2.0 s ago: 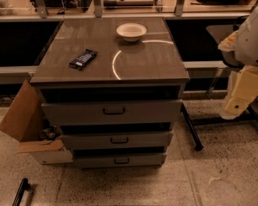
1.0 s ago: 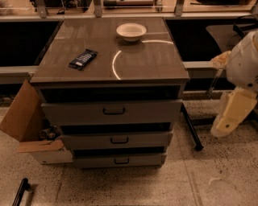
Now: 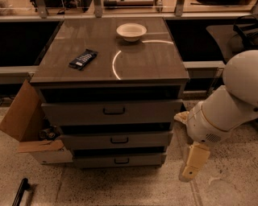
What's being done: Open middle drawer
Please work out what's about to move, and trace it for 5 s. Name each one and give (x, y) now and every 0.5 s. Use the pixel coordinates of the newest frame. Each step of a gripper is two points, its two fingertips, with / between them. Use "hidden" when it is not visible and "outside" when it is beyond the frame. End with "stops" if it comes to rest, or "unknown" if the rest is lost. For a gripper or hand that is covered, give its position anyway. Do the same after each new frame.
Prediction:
robot gripper with yellow fingers: (175, 117)/(184, 179) (169, 124)/(177, 180) (163, 132)/(170, 180) (159, 138)/(164, 182) (157, 139)/(163, 182) (155, 138)/(161, 178) (152, 134)/(160, 171) (151, 130)/(157, 166) (150, 126)/(156, 162) (150, 128)/(152, 157) (149, 129)/(151, 150)

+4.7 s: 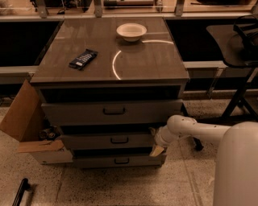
gray drawer with black handle: (117, 139) (117, 140) (117, 142) (117, 143) (117, 144) (117, 145) (117, 146) (117, 147) (117, 152) (117, 156) (117, 160)
robot gripper with yellow fingers: (150, 128)/(151, 155) (149, 130)/(150, 147) (149, 132)/(150, 146) (149, 134)/(150, 147) (149, 135)/(150, 148) (147, 136)/(151, 157) (145, 136)/(153, 166) (144, 139)/(153, 173) (144, 150)/(149, 174) (144, 162)/(147, 176) (144, 168)/(148, 181)

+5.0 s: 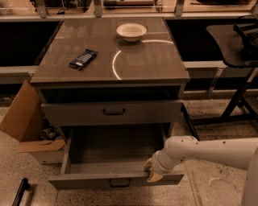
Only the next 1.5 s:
robot gripper with yellow fingers: (144, 168)/(148, 181) (144, 162)/(151, 185) (144, 156)/(154, 190) (144, 152)/(156, 194)

